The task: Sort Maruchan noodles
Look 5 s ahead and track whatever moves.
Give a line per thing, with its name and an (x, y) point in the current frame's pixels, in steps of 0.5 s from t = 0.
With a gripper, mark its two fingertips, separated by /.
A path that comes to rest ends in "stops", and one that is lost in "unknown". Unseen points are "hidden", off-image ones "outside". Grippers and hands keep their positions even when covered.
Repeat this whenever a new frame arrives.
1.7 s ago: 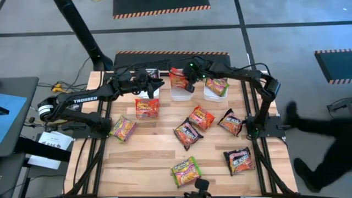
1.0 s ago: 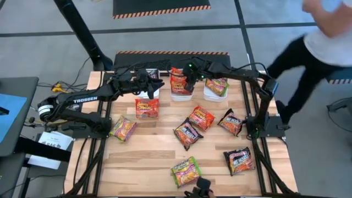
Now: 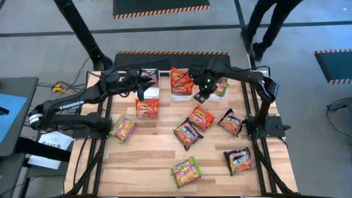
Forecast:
black and orange noodle packet: (232, 123) (232, 123) (232, 123) (232, 123) (232, 123) (232, 123) (234, 123) (230, 120) (222, 112) (210, 100) (198, 88)
robot's left gripper: (152, 78)/(154, 82) (149, 84)/(150, 87) (150, 87)/(151, 91) (150, 87)/(151, 90) (149, 86)/(151, 89) (149, 85)/(150, 89) (149, 85)/(150, 88) (149, 85)/(150, 89) (149, 88)/(151, 91) (154, 89)/(156, 91) (162, 84)/(163, 86)
robot's right gripper: (205, 99)/(209, 95) (210, 114)/(213, 109) (213, 122)/(218, 115) (229, 124)/(235, 118) (234, 123)/(240, 117) (233, 122)/(238, 118) (235, 122)/(235, 121) (234, 119)/(234, 119) (224, 110)/(224, 110) (206, 96)/(206, 95) (198, 86)/(198, 86)

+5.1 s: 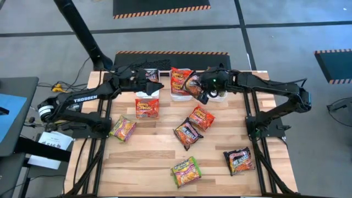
black and orange noodle packet: (195, 86) (182, 83) (174, 84) (172, 84) (171, 84) (170, 83) (166, 82) (157, 78) (148, 75) (146, 76) (147, 78)
robot's left gripper: (162, 84)/(164, 85) (163, 80)/(164, 82) (162, 83)/(164, 84) (162, 83)/(164, 85) (162, 84)/(164, 86) (163, 84)/(164, 86) (163, 85)/(163, 85) (150, 77)/(150, 78) (142, 74)/(142, 74) (140, 77)/(140, 78) (144, 79)/(144, 79)
robot's right gripper: (196, 85)/(197, 85) (184, 83)/(184, 83) (177, 84)/(177, 84) (175, 84)/(175, 84) (173, 85)/(173, 85) (172, 84)/(172, 84) (172, 83)/(173, 79) (182, 74)/(184, 69) (187, 78)/(189, 72) stops

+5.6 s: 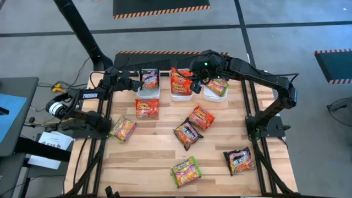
robot's left gripper: (143, 82)/(144, 82) (142, 81)/(144, 82) (139, 83)/(142, 83) (139, 81)/(141, 81) (140, 81)/(143, 81) (142, 86)/(145, 87) (144, 88)/(147, 88) (146, 86)/(149, 86) (152, 89)/(154, 91) (153, 99)/(156, 101) (149, 97)/(152, 99)

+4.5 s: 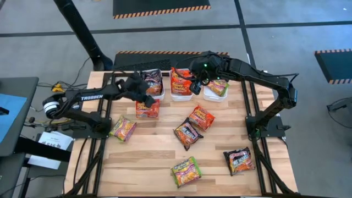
robot's left gripper: (153, 99)/(156, 101) (149, 97)/(152, 99) (148, 97)/(152, 99) (149, 94)/(152, 96) (143, 91)/(144, 93) (141, 93)/(142, 95) (140, 96)/(141, 98) stops
robot's right gripper: (186, 79)/(189, 73) (186, 79)/(189, 73) (186, 79)/(189, 73) (189, 84)/(191, 78) (192, 113)/(194, 105) (193, 145)/(191, 135) (189, 167)/(186, 157) (188, 168)/(185, 159) (188, 168)/(186, 159) (186, 164)/(186, 159) (187, 162)/(187, 162)

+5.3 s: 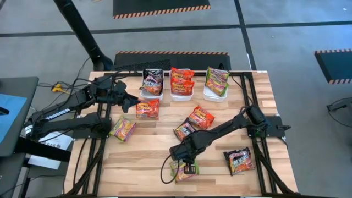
green noodle packet: (184, 168) (185, 150) (192, 128) (204, 103) (214, 88) (217, 84) (217, 86) stops
robot's left gripper: (138, 98)/(140, 101) (138, 98)/(140, 101) (138, 98)/(140, 101) (138, 97)/(140, 99) (137, 94)/(140, 96) (136, 91)/(139, 94) stops
robot's right gripper: (186, 161)/(186, 161) (185, 151)/(185, 151) (195, 128)/(195, 128) (206, 100)/(206, 100) (219, 85)/(219, 85) (220, 80)/(220, 80) (216, 83)/(216, 83) (216, 84)/(217, 82) (218, 85)/(221, 81) (215, 94)/(218, 91) (217, 95)/(220, 93)

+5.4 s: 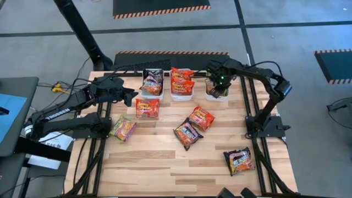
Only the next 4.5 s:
robot's left gripper: (135, 90)/(138, 92) (135, 90)/(138, 92) (134, 91)/(138, 94) (138, 92)/(141, 96) (141, 104)/(143, 110) (143, 108)/(144, 115) (148, 108)/(149, 115) (148, 108)/(150, 115) (148, 116)/(148, 116) (149, 118)/(149, 118)
robot's right gripper: (220, 93)/(222, 90) (220, 94)/(222, 91) (217, 98)/(219, 95) (213, 106)/(216, 103) (210, 119)/(213, 117) (204, 126)/(207, 123) (203, 125)/(206, 123) (203, 125)/(206, 123) (203, 125)/(206, 123) (199, 125)/(202, 123)

